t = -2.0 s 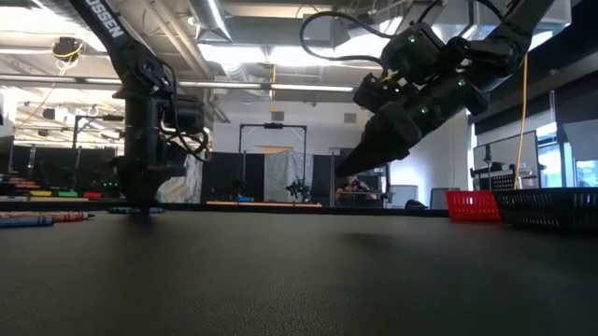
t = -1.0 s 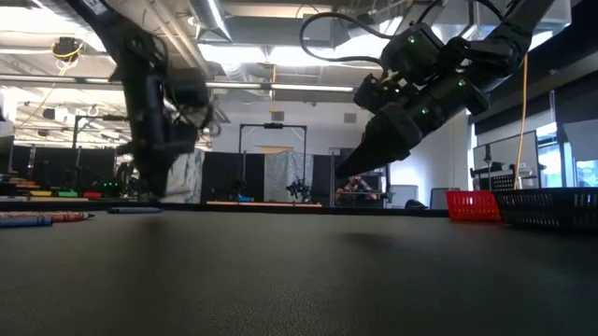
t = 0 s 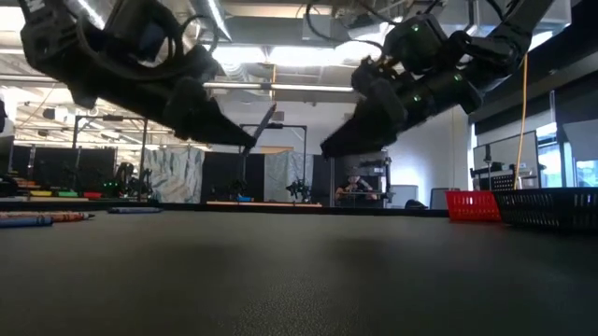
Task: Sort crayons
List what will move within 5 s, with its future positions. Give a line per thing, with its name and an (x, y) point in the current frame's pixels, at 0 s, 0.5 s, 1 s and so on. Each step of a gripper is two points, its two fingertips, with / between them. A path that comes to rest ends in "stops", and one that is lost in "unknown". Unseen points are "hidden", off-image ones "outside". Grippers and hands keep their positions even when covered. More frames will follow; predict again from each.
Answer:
blue crayon: (260, 130) (263, 120) (266, 111) (269, 102) (314, 112) (432, 111) (517, 123) (563, 119) hidden hidden hidden
left gripper: (255, 144)/(255, 140) (260, 134)/(259, 131) (264, 125)/(264, 121) (269, 116)/(268, 112) (263, 133)/(264, 127) (263, 135)/(264, 130) (263, 131)/(264, 126) (263, 129)/(264, 123) (263, 125)/(264, 118) (263, 123)/(264, 118) (235, 148)/(239, 144)
right gripper: (324, 157)/(320, 145) (303, 137)/(301, 126) (282, 118)/(281, 108) (262, 98)/(261, 90) (306, 109)/(305, 105) (425, 116)/(423, 112) (508, 126)/(504, 123) (545, 122)/(540, 119) outside outside (406, 112)/(404, 105)

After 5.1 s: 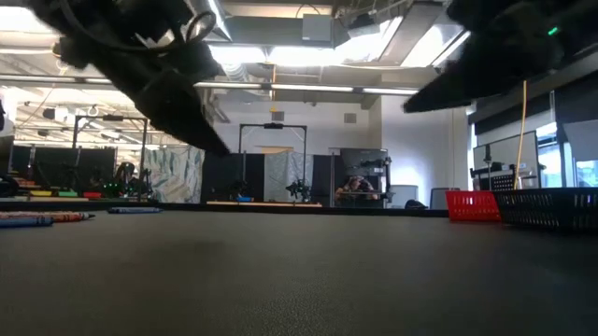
blue crayon: (135, 210) (135, 210) (135, 210) (135, 210) (133, 210) (133, 210) (138, 210) (147, 211) (177, 184) (223, 140) (262, 116)
left gripper: (225, 157)/(230, 152) (156, 174)/(160, 170) (149, 193)/(152, 190) (146, 210)/(148, 207) (148, 211)/(151, 208) (145, 210)/(148, 207) (143, 213)/(146, 210) (148, 215)/(150, 212) (176, 188)/(177, 185) (220, 144)/(220, 141) (259, 125)/(259, 121)
right gripper: (406, 112)/(404, 105) (369, 123)/(368, 114) (363, 154)/(360, 147) (367, 162)/(363, 155) (367, 163)/(364, 156) (368, 165)/(364, 159) (368, 166)/(364, 161) (369, 167)/(364, 161) (368, 165)/(363, 157) (366, 160)/(361, 151) (359, 146)/(356, 134)

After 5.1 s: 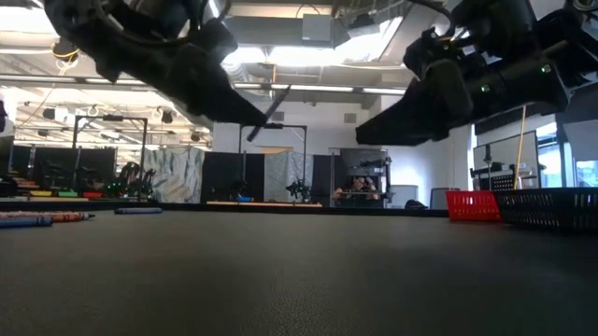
blue crayon: (269, 113) (306, 101) (309, 98) (325, 94) (340, 91) (462, 67) hidden hidden hidden hidden hidden
left gripper: (266, 122)/(266, 119) (306, 114)/(306, 110) (309, 110)/(309, 106) (309, 111)/(309, 105) (309, 111)/(309, 104) (307, 118)/(308, 110) (307, 119)/(308, 111) (307, 119)/(308, 112) (307, 119)/(308, 112) (308, 118)/(309, 111) (294, 113)/(297, 106)
right gripper: (358, 143)/(355, 130) (353, 130)/(352, 115) (325, 88)/(323, 69) (328, 84)/(327, 72) (332, 80)/(331, 75) (458, 80)/(453, 76) outside outside outside outside (438, 144)/(434, 138)

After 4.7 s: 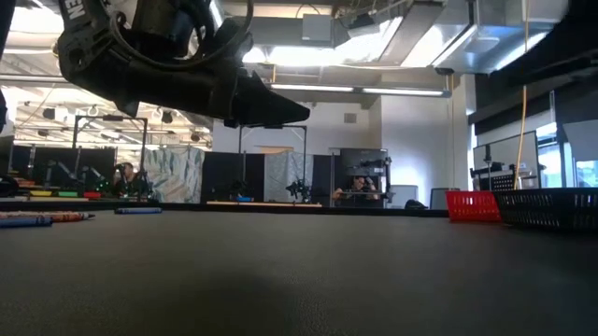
blue crayon: (138, 211) (138, 211) (138, 211) (138, 211) (140, 211) (142, 211) (156, 202) (218, 155) (281, 108) (323, 82) (333, 85)
left gripper: (308, 118)/(309, 110) (285, 110)/(289, 104) (194, 167)/(198, 163) (167, 190)/(170, 188) (162, 199)/(164, 196) (156, 208)/(157, 205) (164, 204)/(165, 202) (225, 153)/(226, 150) (287, 102)/(287, 99) (328, 74)/(327, 69) (337, 78)/(336, 70)
right gripper: outside (438, 144)/(434, 138) (377, 93)/(375, 86) (366, 140)/(364, 133) (366, 140)/(364, 133) (365, 140)/(363, 133) (364, 138)/(362, 130) (360, 125)/(360, 115) (356, 113)/(357, 99) (348, 105)/(349, 91) (333, 105)/(332, 96)

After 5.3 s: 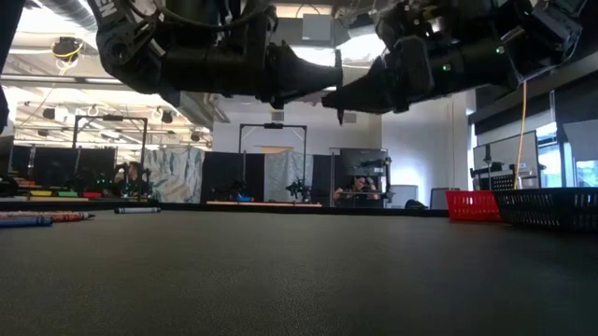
blue crayon: (339, 88) (394, 83) hidden hidden hidden hidden hidden hidden hidden hidden hidden
left gripper: (342, 80)/(341, 71) (323, 119)/(326, 109) (322, 121)/(325, 112) (321, 124)/(325, 115) (305, 130)/(309, 123) (279, 139)/(283, 133) (254, 148)/(257, 144) (191, 174)/(195, 172) (162, 192)/(166, 190) (150, 206)/(153, 205) (150, 207)/(153, 205)
right gripper: (323, 105)/(322, 99) (383, 105)/(381, 101) outside outside outside outside (404, 144)/(398, 136) (382, 137)/(379, 131) (386, 142)/(383, 136) (384, 149)/(381, 143) (385, 149)/(381, 144)

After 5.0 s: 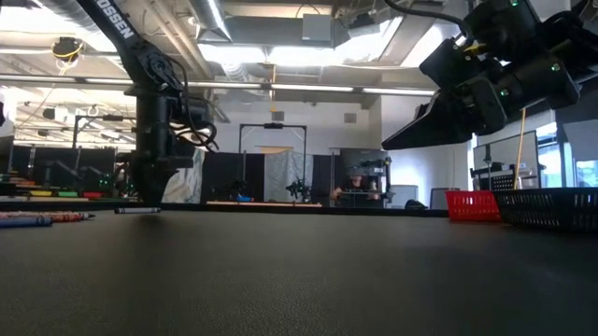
gray-wrapped crayon: (137, 210) (139, 210) (140, 211) (165, 193) (225, 148) (276, 109) (315, 80) (335, 79) (349, 84) (456, 125) (521, 154)
left gripper: (150, 207)/(153, 205) (149, 210)/(152, 207) (148, 212)/(150, 210) (171, 195)/(173, 192) (231, 146)/(231, 143) (282, 104)/(282, 100) (322, 70)/(321, 66) (326, 68)/(326, 61) (321, 74)/(323, 63) (315, 90)/(320, 81) (315, 92)/(320, 84)
right gripper: (385, 149)/(381, 144) (385, 149)/(381, 144) (385, 149)/(381, 144) (383, 146)/(380, 139) (377, 136)/(379, 127) (360, 123)/(362, 111) (327, 104)/(324, 87) (329, 99)/(326, 88) (339, 99)/(338, 94) (456, 143)/(452, 140) (528, 171)/(522, 167)

